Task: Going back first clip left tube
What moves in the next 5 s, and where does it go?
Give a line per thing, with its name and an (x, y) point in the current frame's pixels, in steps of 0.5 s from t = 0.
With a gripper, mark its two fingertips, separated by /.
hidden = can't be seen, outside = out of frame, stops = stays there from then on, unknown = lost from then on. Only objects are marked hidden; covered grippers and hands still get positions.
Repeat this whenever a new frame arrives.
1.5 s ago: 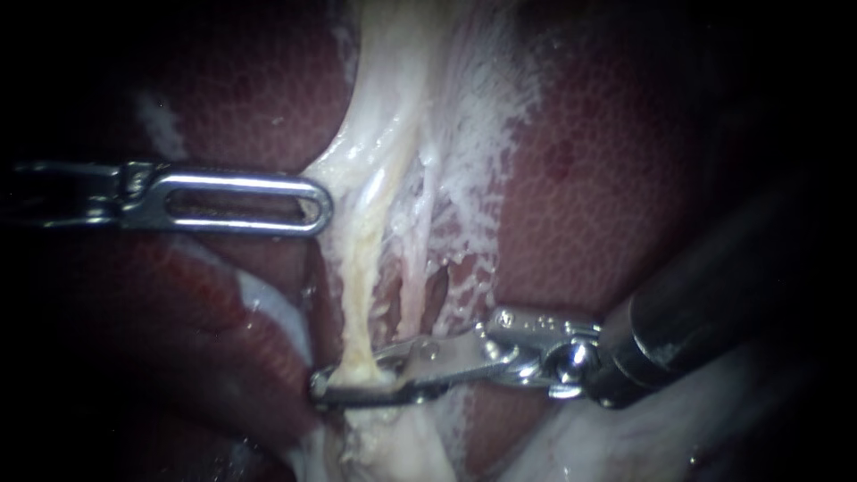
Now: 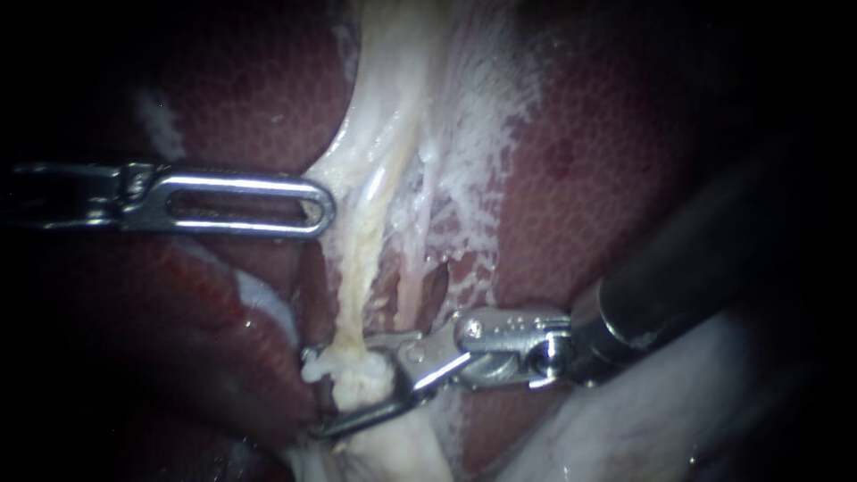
white surgical clip: (345, 363) (352, 362) (359, 361) (370, 363) (378, 365) (379, 367) (381, 368) (382, 368) (383, 369) (389, 370) (396, 370)
pale yellow duct: (359, 257) (364, 257) (370, 257) (374, 258) (377, 259) (378, 260) (378, 261) (379, 261) (382, 262) (394, 263) (408, 265)
left gripper: (333, 210)/(325, 214) (333, 210)/(325, 215) (333, 210)/(325, 216) (333, 210)/(325, 216) (333, 210)/(325, 216) (333, 210)/(325, 215) (333, 209)/(325, 214) (333, 208)/(325, 213) (338, 212)/(330, 216) (359, 224)/(350, 228) (383, 236)/(374, 241)
right gripper: (307, 353)/(312, 434) (313, 349)/(319, 428) (320, 345)/(325, 422) (324, 340)/(328, 417) (333, 335)/(338, 414) (389, 307)/(404, 393) (486, 249)/(503, 342) (541, 216)/(557, 317) (536, 214)/(551, 314) (529, 217)/(544, 317) (531, 217)/(545, 318)

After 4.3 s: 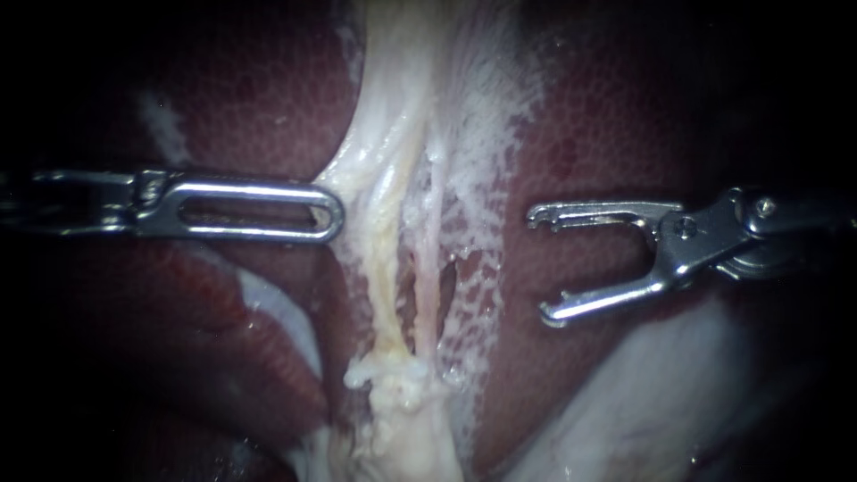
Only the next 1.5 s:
pale yellow duct: (386, 262) (406, 265) (411, 265) (414, 265)
left gripper: (344, 216)/(336, 220) (380, 236)/(371, 241) (388, 236)/(378, 240) (392, 236)/(383, 240)

